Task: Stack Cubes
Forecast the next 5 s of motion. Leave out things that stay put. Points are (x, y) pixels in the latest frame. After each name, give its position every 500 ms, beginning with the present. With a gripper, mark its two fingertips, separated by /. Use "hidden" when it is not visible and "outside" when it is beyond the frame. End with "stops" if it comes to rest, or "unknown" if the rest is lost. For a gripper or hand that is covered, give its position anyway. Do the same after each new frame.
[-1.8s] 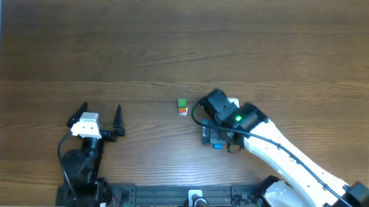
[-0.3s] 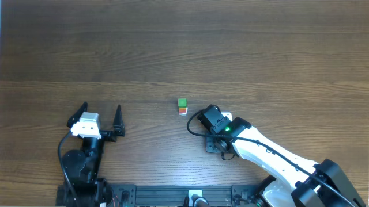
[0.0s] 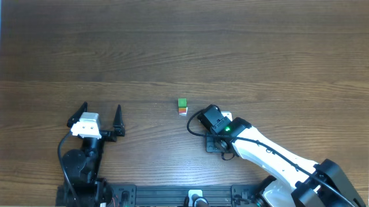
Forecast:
robot's right gripper: (215, 144)/(219, 144) (213, 134)/(218, 134) (197, 98)/(202, 98) (182, 98)/(187, 97) (180, 100)/(185, 99) stops

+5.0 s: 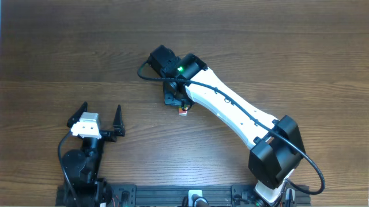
robot's right gripper: (178, 99)/(183, 98) (178, 99)/(183, 99) (167, 101)/(195, 98) (171, 82)/(201, 79) (249, 56)/(286, 60) (266, 89)/(301, 91) (267, 99)/(299, 102) (258, 103)/(289, 104) stops

